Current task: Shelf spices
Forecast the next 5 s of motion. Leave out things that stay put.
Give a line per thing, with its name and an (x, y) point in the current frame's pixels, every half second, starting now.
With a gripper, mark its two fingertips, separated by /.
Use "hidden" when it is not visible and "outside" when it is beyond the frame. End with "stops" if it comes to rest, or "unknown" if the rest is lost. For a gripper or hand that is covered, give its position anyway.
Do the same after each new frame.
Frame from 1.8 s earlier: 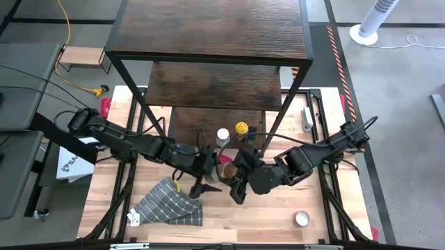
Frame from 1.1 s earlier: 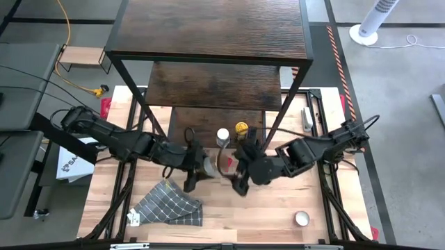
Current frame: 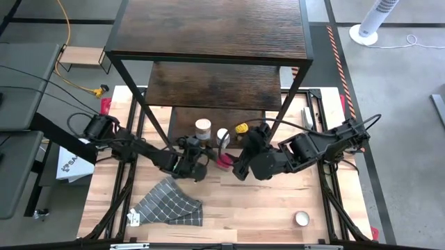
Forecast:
robot's left gripper: (202, 130)/(213, 134) (198, 127)/(209, 130) (202, 127)/(216, 133) (195, 115)/(209, 124) (183, 146)/(187, 163) (177, 171)/(174, 190) (181, 172)/(180, 189) (178, 178)/(177, 195) (177, 181)/(179, 196) (175, 186)/(178, 201) (176, 185)/(177, 201)
robot's right gripper: (226, 153)/(238, 135) (228, 148)/(241, 130) (231, 142)/(244, 124) (233, 140)/(245, 122) (242, 157)/(252, 138) (242, 178)/(252, 160) (225, 182)/(233, 168) (222, 172)/(229, 158) (220, 168)/(228, 155) (220, 167)/(228, 155) (222, 172)/(228, 164)

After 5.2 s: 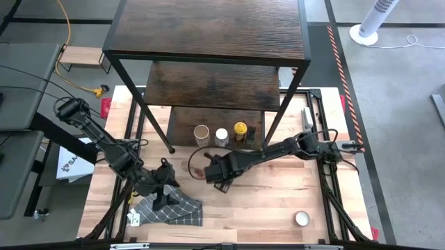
red-lidded spice container: hidden (215, 178) (207, 175) (198, 172) (190, 168) (184, 146) (184, 135) (185, 135) (183, 133) (180, 133) (179, 133)
dark wooden shelf unit: (211, 69) (211, 69) (211, 69) (211, 69) (211, 69) (211, 69) (211, 69) (210, 69) (206, 69) (201, 69) (200, 69)
robot's left gripper: (179, 188)/(179, 204) (191, 164)/(190, 185) (212, 167)/(209, 188) (213, 171)/(213, 183) (190, 167)/(193, 176) (184, 146)/(191, 151) (184, 134)/(192, 137) (182, 132)/(195, 135) (177, 126)/(194, 129) (168, 113)/(186, 118) (177, 142)/(182, 147)
robot's right gripper: (226, 176)/(231, 168) (220, 183)/(224, 173) (216, 180)/(219, 168) (216, 181)/(217, 169) (219, 176)/(223, 156) (220, 156)/(231, 137) (221, 148)/(233, 130) stops

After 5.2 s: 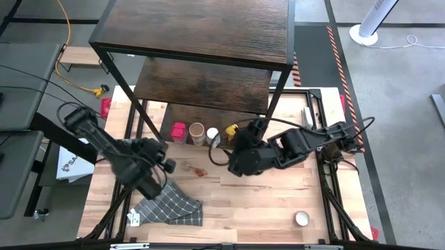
robot's left gripper: (168, 145)/(169, 145) (173, 133)/(173, 133) (179, 131)/(179, 131) (172, 155)/(174, 158) (177, 161)/(180, 177) (181, 167)/(182, 184) (185, 163)/(183, 179) (185, 160)/(184, 175) (187, 159)/(187, 173) (188, 163)/(188, 171) (177, 152)/(181, 158)
robot's right gripper: (224, 149)/(235, 130) (228, 152)/(238, 136) (229, 153)/(237, 136) (233, 155)/(240, 138) (240, 170)/(246, 152) (247, 176)/(255, 159) stops

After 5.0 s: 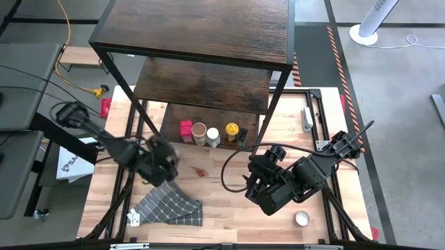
red-lidded spice container: (186, 131) (186, 130) (189, 125) stops
orange spice packet: (200, 172) (200, 172) (200, 172) (200, 172) (200, 172) (200, 172) (200, 172) (200, 172) (200, 172) (198, 172) (178, 150)
robot's left gripper: (177, 152)/(181, 158) (168, 130)/(175, 133) (173, 124)/(180, 128) (173, 120)/(181, 121) (176, 120)/(185, 122) (174, 118)/(184, 121) (172, 147)/(174, 154) (192, 166)/(191, 177) (200, 168)/(198, 178) (195, 170)/(195, 173) (166, 148)/(166, 148)

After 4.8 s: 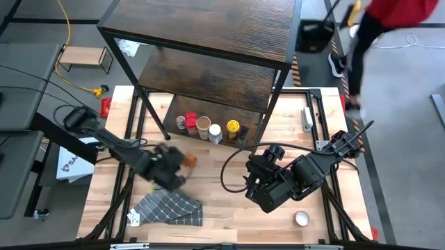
orange spice packet: (188, 162) (163, 132) (165, 122) hidden hidden hidden hidden (166, 151) stops
robot's left gripper: (183, 163)/(183, 163) (160, 136)/(160, 136) (161, 124)/(161, 124) (165, 121)/(165, 121) (167, 116)/(168, 116) (169, 112)/(175, 116) (169, 113)/(176, 117) (164, 113)/(170, 117) (165, 123)/(170, 128) (164, 127)/(169, 133) (165, 127)/(169, 134)
robot's right gripper: (244, 176)/(253, 159) (244, 175)/(252, 158) (243, 173)/(252, 156) (243, 172)/(252, 156) (243, 172)/(251, 156) (243, 172)/(252, 156) (242, 172)/(252, 155) (241, 168)/(251, 152) stops

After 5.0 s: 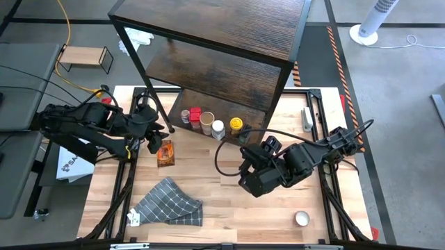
robot's left gripper: (165, 127)/(169, 134) (165, 127)/(169, 134) (165, 128)/(169, 134) (165, 127)/(169, 134) (165, 128)/(169, 134) (165, 129)/(169, 135) (165, 130)/(169, 137) (165, 132)/(169, 139) (166, 136)/(169, 144) (167, 143)/(169, 151) (175, 173)/(176, 181)

